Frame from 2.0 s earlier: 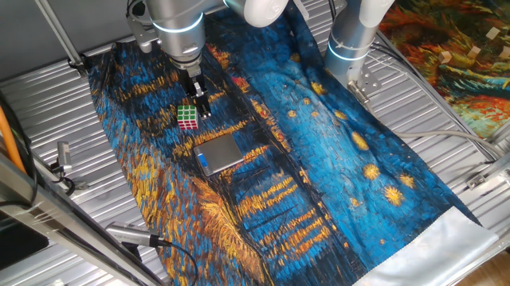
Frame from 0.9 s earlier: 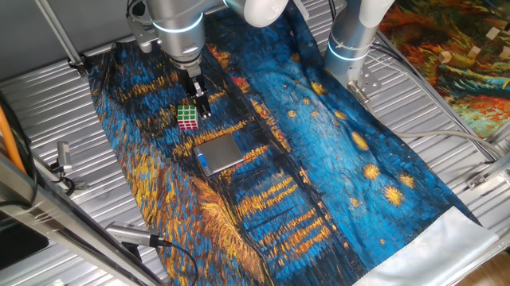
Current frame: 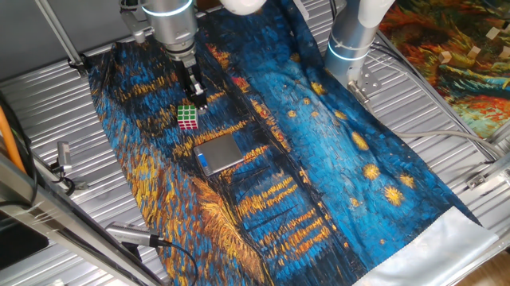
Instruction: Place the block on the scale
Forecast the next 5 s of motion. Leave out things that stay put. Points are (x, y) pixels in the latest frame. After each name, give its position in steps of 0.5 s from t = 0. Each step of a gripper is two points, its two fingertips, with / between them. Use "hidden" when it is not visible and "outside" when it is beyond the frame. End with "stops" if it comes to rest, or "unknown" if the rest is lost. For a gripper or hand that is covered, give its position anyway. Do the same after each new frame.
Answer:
robot gripper: (202, 110)/(196, 103) (199, 108)/(189, 96) (199, 108)/(189, 96) (199, 108)/(189, 96) (196, 109)/(186, 97) (191, 109)/(182, 98) (192, 112)/(183, 100) (195, 116)/(186, 104) (190, 110)/(181, 98) (187, 110)/(178, 98) (187, 102)/(178, 91)

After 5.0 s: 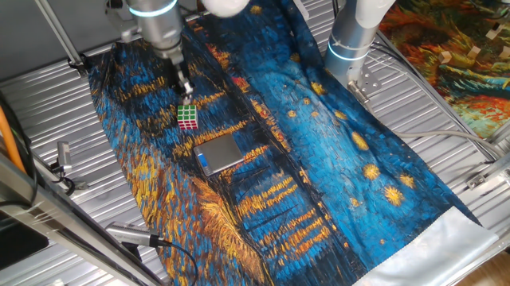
robot gripper: (187, 102)/(178, 91) (192, 87)/(183, 75) (196, 89)/(186, 77) (201, 90)/(191, 78) stops

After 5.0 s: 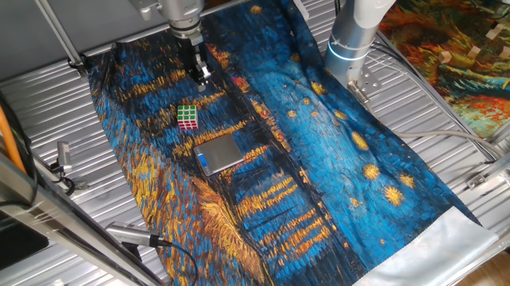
robot gripper: (202, 90)/(192, 78) (202, 90)/(192, 78) (202, 89)/(193, 77) (201, 87)/(192, 75) (202, 79)/(192, 67) (196, 92)/(186, 80) (194, 98)/(184, 87) (195, 101)/(186, 89) (197, 104)/(187, 92) stops

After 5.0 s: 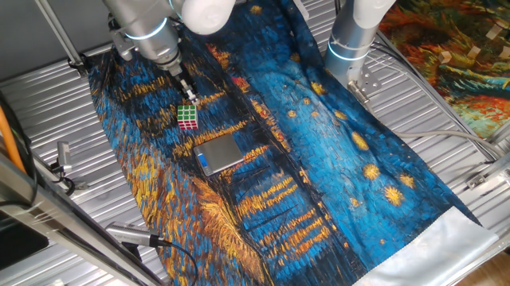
robot gripper: (195, 106)/(186, 94) (191, 109)/(182, 97) (191, 110)/(182, 98) (193, 113)/(185, 102) (191, 116)/(184, 105) (189, 119)/(182, 108) (189, 122)/(182, 110) (191, 121)/(185, 110) (194, 119)/(187, 108) (196, 113)/(188, 103) (202, 120)/(194, 110)

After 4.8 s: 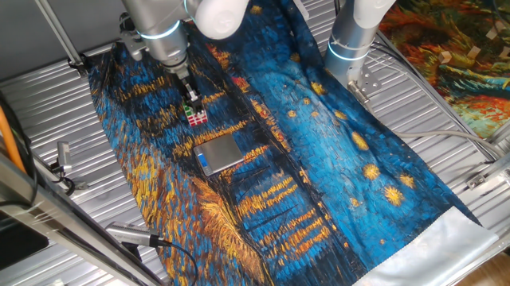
Rubik's cube: (195, 114) (200, 127) (204, 141) (204, 141) (204, 141) (205, 141) (205, 141) (208, 146) stops
robot gripper: (200, 114)/(192, 104) (204, 130)/(196, 119) (208, 145)/(201, 134) (208, 145)/(200, 135) (207, 146)/(200, 136) (208, 145)/(201, 135) (209, 145)/(202, 134) (213, 149)/(205, 139) (216, 151)/(208, 141) stops

